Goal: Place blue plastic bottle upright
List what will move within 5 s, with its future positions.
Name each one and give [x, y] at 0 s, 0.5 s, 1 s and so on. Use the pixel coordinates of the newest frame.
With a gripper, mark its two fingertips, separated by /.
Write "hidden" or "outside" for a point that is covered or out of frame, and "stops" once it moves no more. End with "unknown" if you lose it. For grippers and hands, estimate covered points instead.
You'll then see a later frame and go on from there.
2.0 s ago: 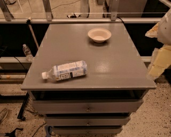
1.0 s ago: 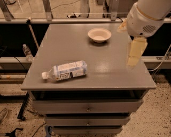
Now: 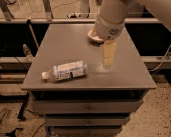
clear plastic bottle with blue and white label: [67, 71] [67, 71] [67, 71] [67, 71] [67, 71] [67, 71] [67, 71] [66, 71] [65, 68] [65, 58] [66, 54]
robot gripper with yellow fingers: [107, 68]/[91, 35] [96, 70]/[83, 37] [85, 72]/[76, 38] [75, 76]/[67, 42] [69, 79]/[61, 45] [65, 81]/[58, 48] [63, 82]/[57, 50] [63, 80]/[57, 54] [61, 77]/[58, 61] [61, 66]/[59, 51] [62, 62]/[60, 47]

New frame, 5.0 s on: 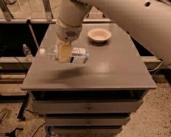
clear plastic bottle with blue and white label: [66, 54] [66, 53] [67, 51] [68, 50] [69, 47] [72, 47] [75, 47] [77, 47] [78, 48] [79, 48] [79, 48]
robot gripper with yellow fingers: [62, 62]/[60, 47] [62, 60]/[62, 44] [62, 56]/[63, 41] [63, 55]/[64, 40] [64, 52]/[65, 36] [67, 51]/[69, 37] [69, 50]/[72, 37] [71, 50]/[75, 37] [73, 50]/[77, 38] [74, 51]/[78, 39] [75, 51]/[79, 40]

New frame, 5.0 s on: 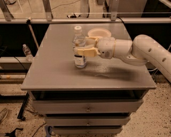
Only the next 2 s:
robot gripper with yellow fingers: [75, 51]/[79, 40] [75, 51]/[79, 40] [73, 55]/[81, 36] [81, 60]/[93, 32] [95, 56]/[108, 31]

